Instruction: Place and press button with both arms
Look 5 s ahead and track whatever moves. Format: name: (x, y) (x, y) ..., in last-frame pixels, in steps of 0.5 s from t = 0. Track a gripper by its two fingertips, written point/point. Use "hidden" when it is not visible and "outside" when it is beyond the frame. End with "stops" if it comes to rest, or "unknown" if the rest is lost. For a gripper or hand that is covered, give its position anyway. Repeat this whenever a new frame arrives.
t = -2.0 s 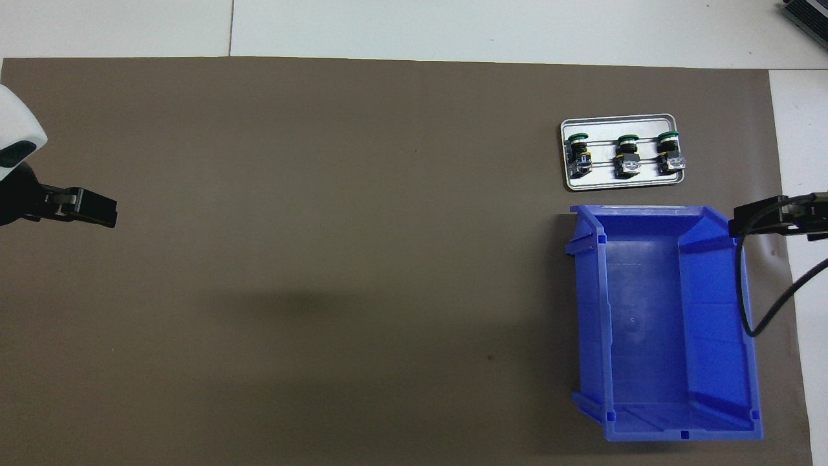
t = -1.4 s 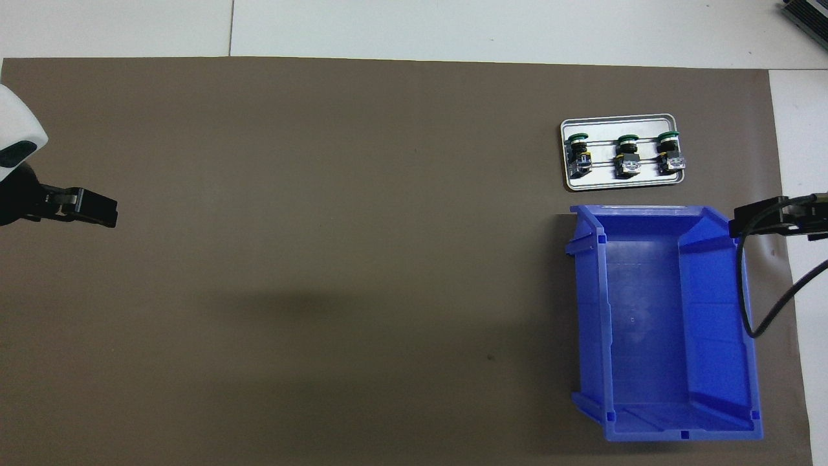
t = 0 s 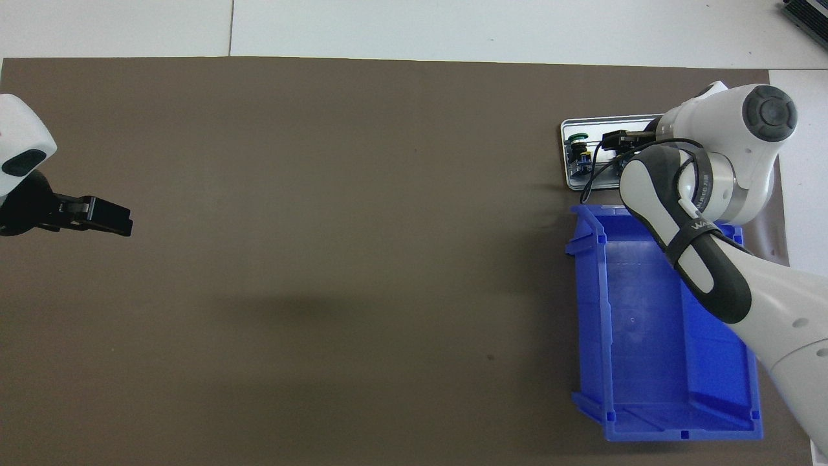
green-capped push button: (627, 155) (627, 155) (632, 143) (624, 127) (564, 146) (471, 187) (378, 228) (337, 251) stops
robot's left gripper: (124, 227)/(57, 223) (124, 227)/(57, 223) (124, 227)/(57, 223) (124, 227)/(57, 223) (124, 227)/(57, 224) (124, 227)/(57, 224) (124, 227)/(57, 224) (124, 227)/(57, 224) (131, 227)/(64, 222) (162, 238)/(101, 218) (243, 254)/(206, 213)
robot's right gripper: (652, 149)/(608, 146) (643, 162)/(607, 159) (639, 155)/(620, 153) (648, 134)/(629, 123) (539, 163)/(527, 142) (413, 226)/(408, 204) (343, 251)/(340, 230) (333, 261)/(330, 241) (332, 268)/(323, 227) (417, 219)/(394, 171) (582, 185)/(542, 142)

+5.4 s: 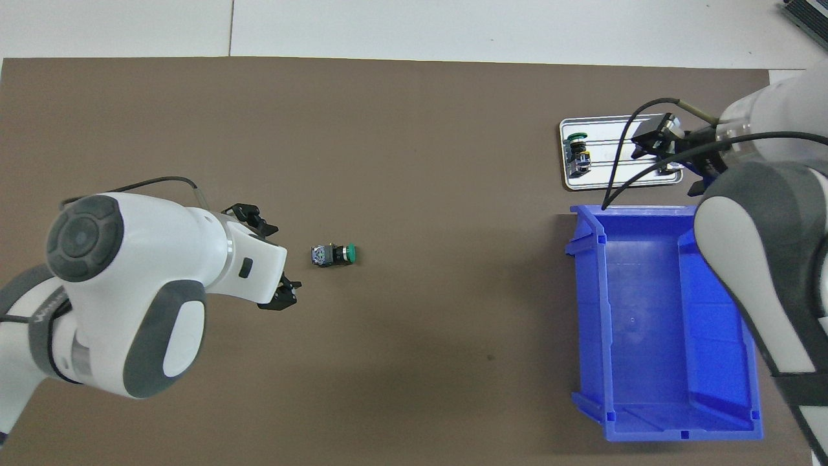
green-capped push button: (334, 255) (334, 255) (334, 255) hidden hidden hidden hidden hidden hidden (234, 227) (249, 232)
robot's left gripper: (293, 281)/(272, 231) (322, 281)/(308, 232) (330, 273)/(319, 228) (346, 280)/(335, 236) (350, 278)/(342, 245) (349, 268)/(345, 251) (339, 256)/(334, 238) (313, 230)/(305, 213) (276, 223)/(270, 207) (243, 235)/(239, 219) (263, 258)/(259, 241)
robot's right gripper: (690, 188)/(638, 154) (788, 196)/(723, 174) outside/(757, 210) outside/(760, 219) (826, 233)/(750, 227) (815, 235)/(738, 231) stops

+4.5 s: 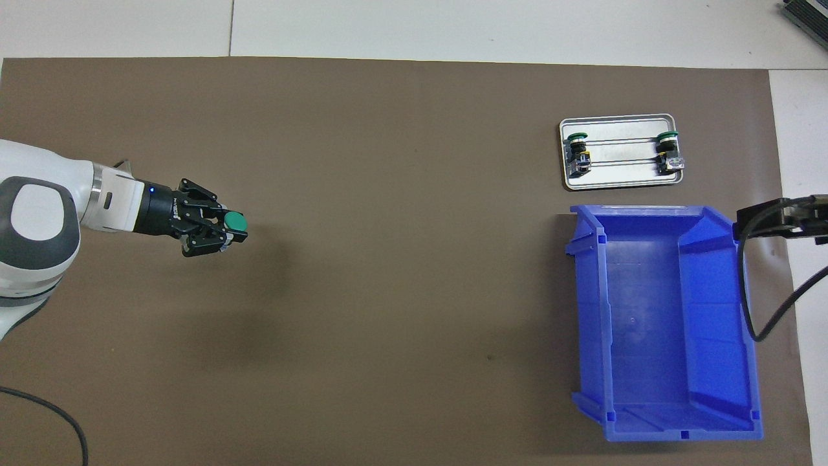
green-capped push button: (234, 227) (249, 232) (263, 238) (284, 217) (300, 212) (311, 223) (318, 242) (325, 255) (332, 266) (336, 273) (337, 275)
robot's left gripper: (243, 234)/(239, 218) (262, 258)/(259, 241) (274, 241)/(268, 224) (296, 205)/(286, 191) (307, 202)/(297, 188) (321, 223)/(312, 207) (328, 242)/(320, 226) (338, 261)/(331, 244) (345, 273)/(338, 256) (348, 276)/(341, 259) (346, 282)/(338, 262)

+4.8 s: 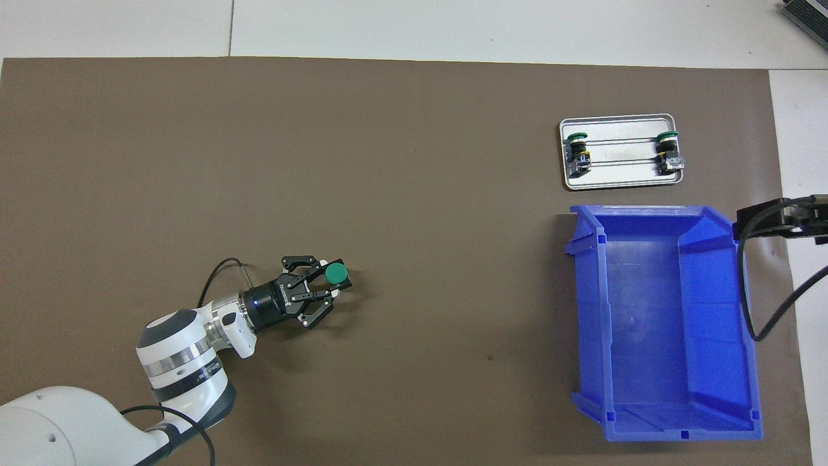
robot's left gripper: (348, 278)/(341, 260) (345, 282)/(337, 261) (346, 284)/(337, 261) (345, 292)/(331, 254) (345, 292)/(329, 250) (338, 253)/(323, 212) (320, 198)/(302, 168) (358, 154)/(329, 133) (360, 138)/(330, 121) (355, 111)/(325, 102) (344, 136)/(309, 126)

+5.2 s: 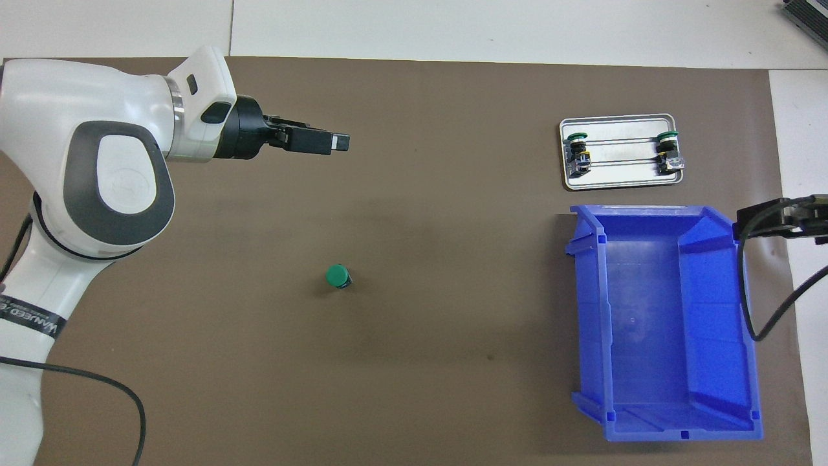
robot's left gripper: (339, 159)/(298, 148) (345, 203)/(295, 188) (353, 240)/(305, 228) (332, 256)/(325, 255) (332, 269)/(332, 269) (338, 277)/(337, 277) (338, 279)/(338, 279) (339, 273)/(338, 273) (264, 217)/(253, 216) (142, 212)/(123, 210) (104, 206)/(49, 200)
robot's right gripper: (816, 236)/(740, 232) (816, 236)/(740, 232) (816, 236)/(740, 232) (816, 236)/(740, 232) (816, 236)/(740, 232) (816, 236)/(740, 232) (816, 236)/(740, 232) (816, 236)/(740, 232) (816, 236)/(740, 232) (816, 236)/(740, 232) (776, 228)/(703, 227)

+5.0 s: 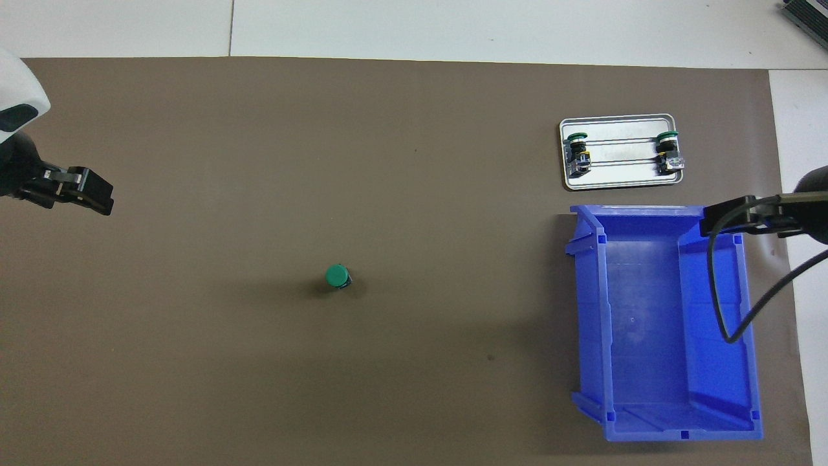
robot's left gripper: (104, 206)/(49, 200) (104, 197)/(31, 193) (118, 193)/(46, 195) (125, 203)/(58, 207) (128, 212)/(61, 217) (128, 214)/(61, 218) (127, 211)/(60, 212) (119, 177)/(50, 178) (104, 171)/(33, 171) (106, 181)/(35, 180) (100, 181)/(29, 182)
robot's right gripper: (777, 229)/(704, 228) (586, 222)/(520, 215) (423, 254)/(377, 231) (368, 283)/(327, 257) (362, 280)/(323, 256) (355, 281)/(331, 265) (359, 274)/(338, 264) (444, 210)/(419, 203) (605, 165)/(576, 166) (660, 215)/(633, 218) (660, 251)/(637, 256)

